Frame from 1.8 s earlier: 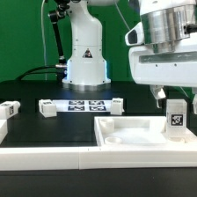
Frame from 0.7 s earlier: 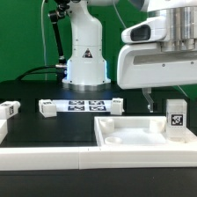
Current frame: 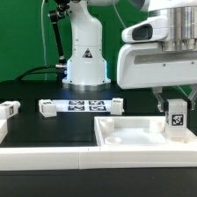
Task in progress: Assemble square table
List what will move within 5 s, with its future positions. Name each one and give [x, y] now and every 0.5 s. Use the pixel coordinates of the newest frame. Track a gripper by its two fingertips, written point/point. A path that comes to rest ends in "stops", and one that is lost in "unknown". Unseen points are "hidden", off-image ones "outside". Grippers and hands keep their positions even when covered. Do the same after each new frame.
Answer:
gripper: [168, 110]/[185, 109] [168, 110]/[185, 110] [170, 109]/[184, 111] [178, 109]/[186, 112] [177, 108]/[190, 113] [169, 108]/outside [163, 109]/outside [159, 111]/[195, 110] [162, 111]/[193, 109] [169, 111]/[185, 110] [169, 111]/[185, 111]

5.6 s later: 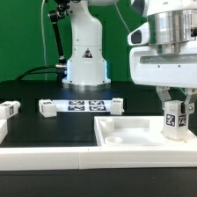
gripper: [171, 110]/[185, 112] [175, 110]/[184, 113] [173, 109]/[188, 114] [162, 110]/[194, 113] [158, 111]/[195, 111] [158, 112]/[194, 109] [168, 111]/[185, 110] [167, 111]/[184, 110] [167, 111]/[183, 111] [173, 110]/[183, 112] [175, 110]/[181, 113]

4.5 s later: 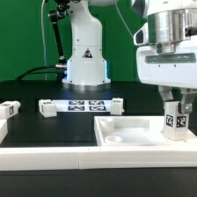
gripper: [173, 110]/[183, 112] [175, 110]/[181, 113] [173, 110]/[183, 114] [165, 110]/[193, 114] [160, 111]/[195, 112] [158, 113]/[195, 111] [161, 113]/[189, 111] [167, 112]/[183, 112] [167, 112]/[184, 112] [170, 112]/[183, 113] [176, 111]/[183, 114]

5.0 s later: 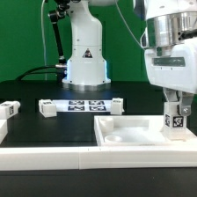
gripper: [176, 111]/[183, 114] [180, 111]/[182, 114] [175, 110]/[186, 116] [169, 110]/[195, 114] [164, 111]/outside [158, 111]/[195, 111] [161, 111]/[188, 110] [167, 111]/[183, 111] [168, 110]/[184, 111] [173, 109]/[184, 112] [176, 109]/[182, 112]

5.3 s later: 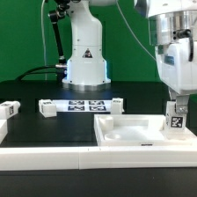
white table leg: [175, 121] [175, 121] [174, 121] [174, 121] [174, 121] [174, 121] [173, 121] [166, 121] [157, 121] stops
white square tabletop: [139, 133] [139, 133] [139, 134] [139, 134] [139, 134] [139, 134] [138, 134] [133, 133] [127, 132] stops
gripper: [178, 109]/[181, 113] [173, 108]/[183, 115] [166, 108]/[190, 114] [159, 109]/[194, 113] [157, 111]/[194, 111] [163, 111]/[187, 110] [167, 111]/[183, 111] [157, 110]/[172, 112] [146, 109]/[174, 113] [142, 99]/[177, 102] [141, 100]/[177, 103]

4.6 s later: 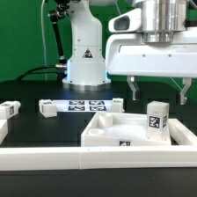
gripper: [142, 99]/[177, 102] [141, 100]/[176, 103] [131, 89]/[167, 89] [130, 91]/[166, 91] [117, 90]/[148, 91] [111, 91]/[140, 91] [104, 95]/[130, 96] [102, 95]/[127, 97] [101, 97]/[126, 97] [103, 97]/[128, 96] [102, 99]/[127, 99]

